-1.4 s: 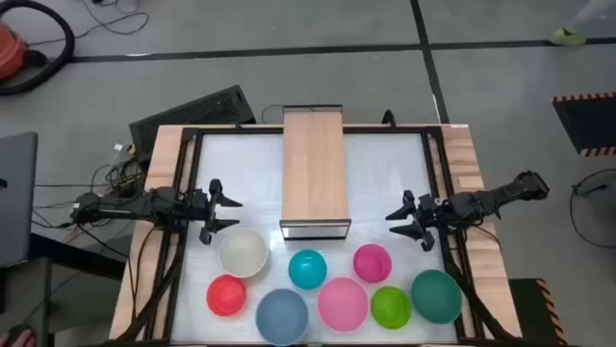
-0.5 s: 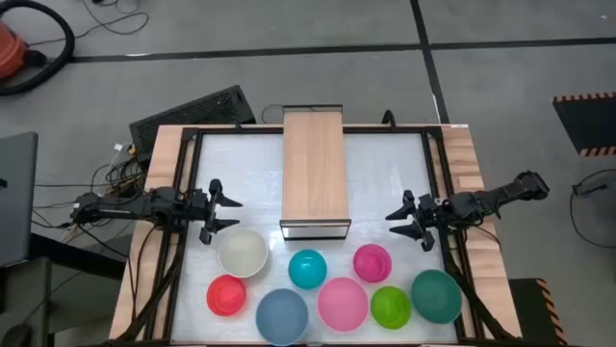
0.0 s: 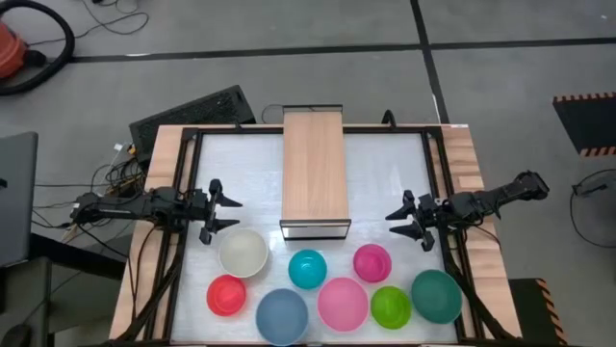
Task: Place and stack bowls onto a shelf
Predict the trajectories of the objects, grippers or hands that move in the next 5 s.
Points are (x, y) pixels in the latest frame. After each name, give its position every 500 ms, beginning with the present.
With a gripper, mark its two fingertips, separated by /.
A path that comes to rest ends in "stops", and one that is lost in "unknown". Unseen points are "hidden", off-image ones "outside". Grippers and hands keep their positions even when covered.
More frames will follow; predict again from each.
white bowl: (244, 253) (244, 253) (244, 253) (244, 253) (244, 253) (243, 252) (236, 250) (242, 247) (257, 180) (291, 114) (299, 106)
robot's left gripper: (243, 207)/(241, 221) (243, 209)/(240, 221) (232, 180)/(227, 186) (236, 172)/(243, 183) (244, 211)/(247, 224) (238, 221)/(240, 233) (238, 228)/(238, 229) (242, 225)/(242, 225) (241, 174)/(241, 174) (274, 100)/(274, 100) (282, 112)/(282, 112)
robot's right gripper: (390, 230)/(386, 219) (390, 230)/(386, 219) (390, 230)/(386, 219) (390, 227)/(386, 218) (390, 227)/(386, 219) (390, 227)/(386, 219) (390, 227)/(386, 219) (396, 218)/(389, 213) (408, 196)/(399, 194) (407, 190)/(399, 188) (406, 190)/(399, 187)

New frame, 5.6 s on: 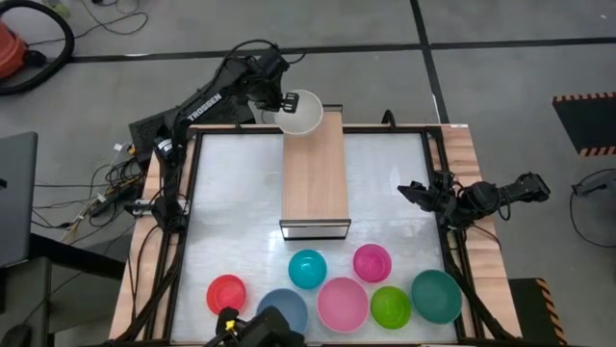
white bowl: (298, 113) (304, 116) (310, 120) stops
small red bowl: (226, 295) (226, 295) (226, 295) (226, 295) (226, 295) (226, 295) (226, 295) (226, 295) (226, 295) (229, 284) (239, 220)
robot's left gripper: (278, 108)/(278, 108) (287, 114)/(287, 114) (289, 112)/(290, 112) (294, 100)/(302, 103) (274, 96)/(279, 105) (243, 188)/(243, 204) (234, 262)/(230, 277) (234, 276)/(231, 290) (229, 274)/(227, 284) (227, 270)/(227, 270) (226, 219)/(226, 219)

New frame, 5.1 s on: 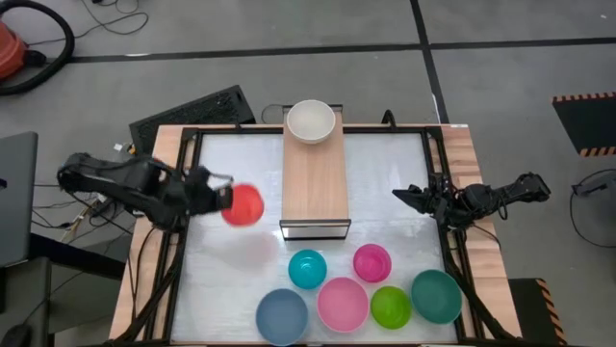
small red bowl: (242, 204) (275, 172) (301, 176) (307, 177) stops
large blue bowl: (282, 317) (282, 317) (282, 317) (282, 317) (282, 317) (282, 317) (282, 317) (282, 317) (282, 317) (274, 316) (266, 304)
robot's left gripper: (229, 205)/(229, 205) (266, 163)/(266, 163) (292, 166)/(292, 166) (296, 164)/(296, 164) (299, 155)/(304, 162) (282, 174)/(284, 188) (267, 230)/(268, 246) (270, 273)/(271, 288) (273, 280)/(275, 293) (271, 286)/(272, 292) (262, 290)/(262, 290)
robot's right gripper: (399, 194)/(393, 192) (397, 195)/(392, 193) (397, 195)/(392, 193) (397, 196)/(392, 193) (397, 196)/(392, 193) (396, 196)/(391, 194) (393, 199)/(389, 196) (392, 201)/(388, 198) stops

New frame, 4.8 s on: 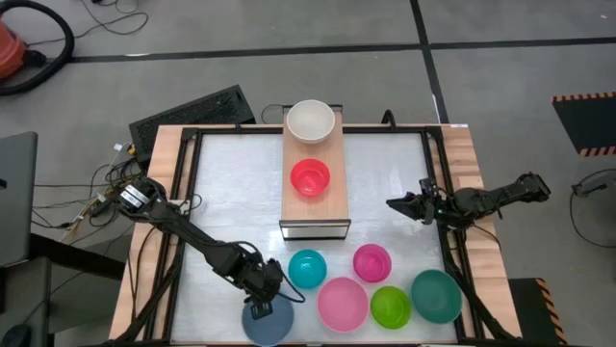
large blue bowl: (268, 318) (264, 282) (271, 153) (280, 133) (289, 113) (303, 104) (317, 111) (314, 113) stops
robot's left gripper: (268, 293)/(268, 293) (260, 257)/(260, 257) (255, 143)/(255, 143) (254, 104)/(254, 104) (282, 85)/(282, 85) (288, 84)/(288, 84) (304, 99)/(304, 99) (300, 100)/(300, 100) (296, 100)/(296, 100) (295, 99)/(297, 101) (293, 90)/(302, 97)
robot's right gripper: (390, 204)/(387, 202) (415, 186)/(406, 183) (438, 132)/(444, 124) (414, 127)/(424, 121) (401, 128)/(409, 123) (397, 127)/(405, 123) (393, 130)/(401, 126) (394, 131)/(402, 127) (393, 131)/(401, 127) (393, 131)/(401, 127) (388, 127)/(396, 122)

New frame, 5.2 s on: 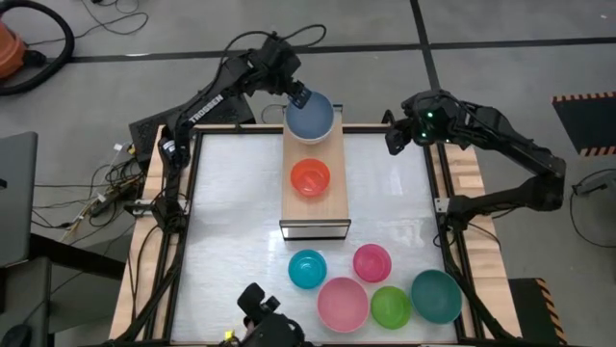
robot's left gripper: (292, 80)/(302, 88) (306, 90)/(306, 91) (304, 90)/(304, 90) (308, 94)/(308, 94) (316, 75)/(316, 75) (313, 87)/(313, 87) (313, 82)/(313, 82) (300, 110)/(300, 110) (293, 142)/(293, 148) (293, 143)/(292, 160) (293, 144)/(293, 160)
robot's right gripper: (384, 130)/(392, 125) (381, 130)/(389, 126) (381, 130)/(389, 125) (381, 130)/(389, 125) (381, 130)/(389, 125) (381, 130)/(389, 125) (382, 131)/(390, 126) (386, 158)/(391, 152) (410, 224)/(417, 216) (435, 267)/(436, 249) (432, 279)/(429, 262)

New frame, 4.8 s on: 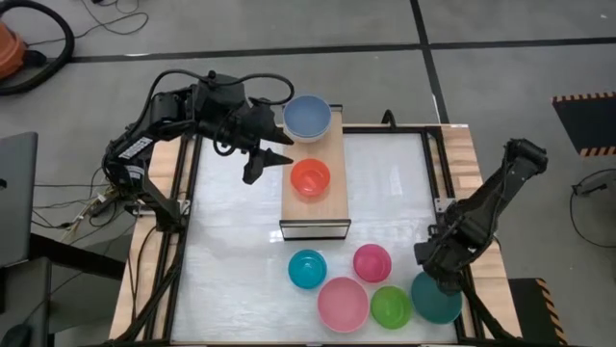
dark green bowl: (436, 296) (436, 296) (433, 287) (411, 210) (389, 133) (369, 85) (357, 75) (353, 80) (350, 87) (343, 90) (331, 89)
robot's left gripper: (293, 143)/(293, 160) (295, 150)/(295, 165) (300, 154)/(300, 170) (298, 139)/(300, 155) (306, 123)/(311, 139) (320, 85)/(328, 102) (321, 66)/(331, 80) (326, 66)/(327, 68) (331, 71)/(331, 71) (338, 79)/(338, 79) (333, 72)/(333, 72)
robot's right gripper: (437, 277)/(434, 260) (432, 275)/(431, 261) (435, 268)/(435, 267) (426, 225)/(426, 225) (405, 127)/(405, 127) (396, 79)/(396, 79) (384, 72)/(384, 72) (378, 75)/(379, 74) (369, 77)/(382, 73) (358, 84)/(381, 73) (363, 120)/(370, 100)

